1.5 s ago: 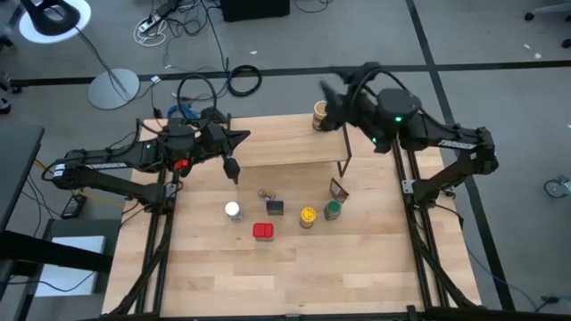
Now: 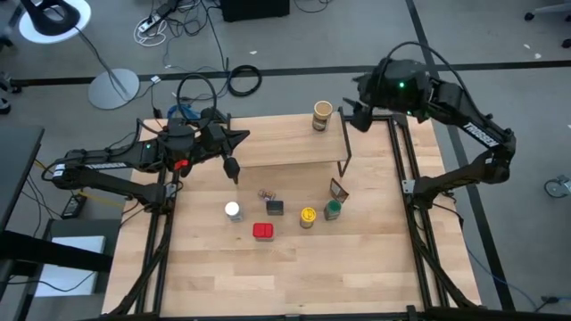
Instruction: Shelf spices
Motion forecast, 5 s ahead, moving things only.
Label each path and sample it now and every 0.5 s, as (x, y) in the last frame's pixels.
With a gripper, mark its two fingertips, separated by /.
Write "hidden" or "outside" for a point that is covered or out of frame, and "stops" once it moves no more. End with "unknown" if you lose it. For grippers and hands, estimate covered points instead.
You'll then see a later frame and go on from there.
tan-lidded spice jar: (321, 116) (321, 116) (321, 116) (321, 116) (321, 116) (321, 116) (321, 116) (320, 118) (318, 125) (318, 147) (315, 176)
robot's right gripper: (342, 99)/(351, 81) (338, 103)/(345, 87) (318, 122)/(325, 97) (320, 118)/(329, 96) (321, 114)/(330, 93) (320, 116)/(328, 97) (315, 124)/(322, 105) (316, 123)/(321, 110) (311, 131)/(315, 117) (314, 151)/(317, 134) (313, 184)/(315, 166)

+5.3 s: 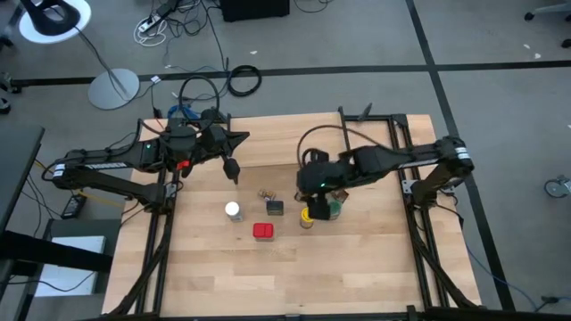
tan-lidded spice jar: (305, 191) hidden hidden hidden hidden hidden (291, 208) hidden hidden (291, 208) (291, 208)
robot's left gripper: (249, 133)/(249, 134) (249, 134)/(250, 134) (249, 134)/(250, 135) (249, 135)/(249, 135) (249, 135)/(249, 135) (249, 135)/(249, 135) (249, 135)/(249, 135) (249, 135)/(249, 135) (250, 134)/(250, 134) (258, 163)/(259, 171) (269, 190)/(266, 204)
robot's right gripper: (300, 197)/(301, 179) (291, 203)/(291, 186) (286, 200)/(289, 183) (287, 209)/(291, 193) (285, 210)/(290, 195) (287, 211)/(293, 197) (285, 214)/(290, 195) (275, 213)/(275, 196) (272, 213)/(271, 196) (275, 199)/(274, 181) (300, 181)/(300, 160)

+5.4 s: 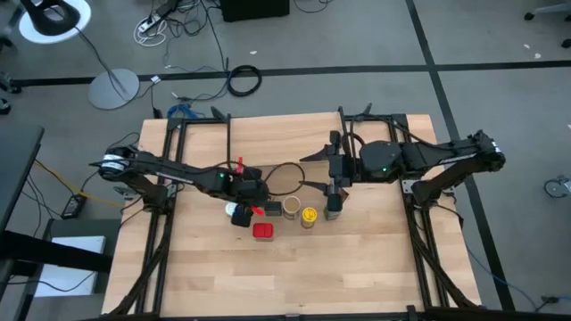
red-lidded spice tin: (263, 232) (263, 232) (265, 229) (276, 232) (276, 232) (276, 232) (276, 232) (276, 232) (276, 232) (276, 233) (275, 237)
robot's left gripper: (260, 193)/(257, 206) (265, 192)/(262, 204) (265, 186)/(263, 198) (262, 190)/(259, 201) (265, 193)/(263, 203) (266, 196)/(265, 203) (261, 196)/(261, 200) (260, 192)/(259, 198) (276, 185)/(276, 193) (285, 190)/(284, 197) (271, 201)/(269, 207)

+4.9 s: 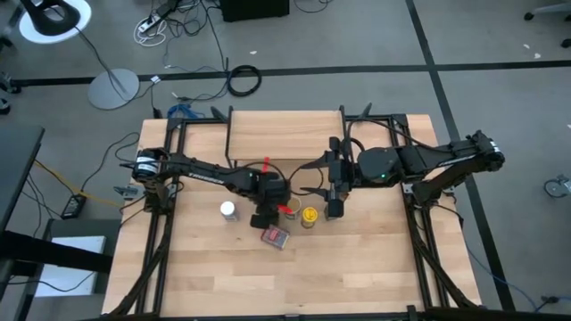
robot's left gripper: (273, 201)/(272, 208) (277, 194)/(276, 202) (274, 192)/(274, 208) (276, 192)/(277, 207) (275, 195)/(276, 205) (275, 199)/(275, 202) (269, 199)/(269, 201) (268, 190)/(268, 201) (275, 188)/(274, 201) (272, 185)/(275, 198) (266, 189)/(272, 201)

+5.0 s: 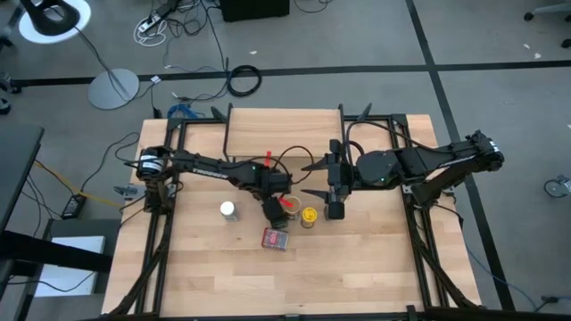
small clear spice shaker: hidden hidden hidden hidden hidden hidden hidden (243, 135) (240, 124) (239, 115) (244, 117)
robot's left gripper: (266, 189)/(272, 201) (266, 192)/(275, 203) (263, 191)/(268, 205) (263, 191)/(261, 206) (267, 196)/(265, 210) (267, 198)/(267, 208) (268, 185)/(270, 195) (250, 135)/(256, 146) (243, 120)/(250, 128) (241, 112)/(249, 118) (244, 113)/(252, 118)

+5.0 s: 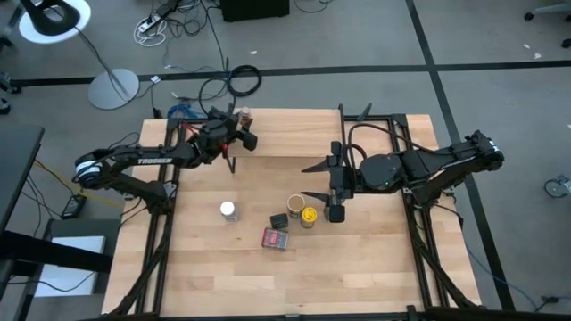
robot's left gripper: (244, 113)/(252, 118) (241, 114)/(253, 120) (243, 113)/(253, 119) (238, 106)/(249, 112) (242, 103)/(249, 108) (238, 105)/(238, 106) (221, 98)/(221, 98) (221, 95)/(221, 95) (222, 96)/(222, 96) (225, 97)/(225, 97) (241, 109)/(241, 109)
robot's right gripper: (301, 192)/(302, 172) (301, 192)/(302, 172) (301, 192)/(302, 172) (301, 192)/(302, 172) (301, 192)/(302, 172) (284, 160)/(284, 159) (256, 140)/(256, 140) (254, 124)/(254, 124) (254, 121)/(254, 121) (255, 123)/(255, 123) (253, 115)/(253, 115)

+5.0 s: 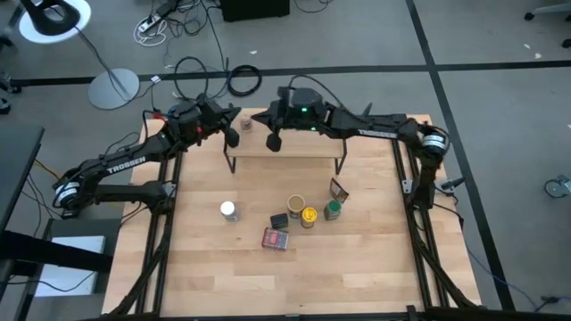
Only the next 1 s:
robot's left gripper: (241, 109)/(241, 109) (249, 122)/(250, 122) (250, 124)/(250, 124)
robot's right gripper: (253, 115)/(253, 115) (283, 105)/(283, 105) (284, 110)/(284, 110)

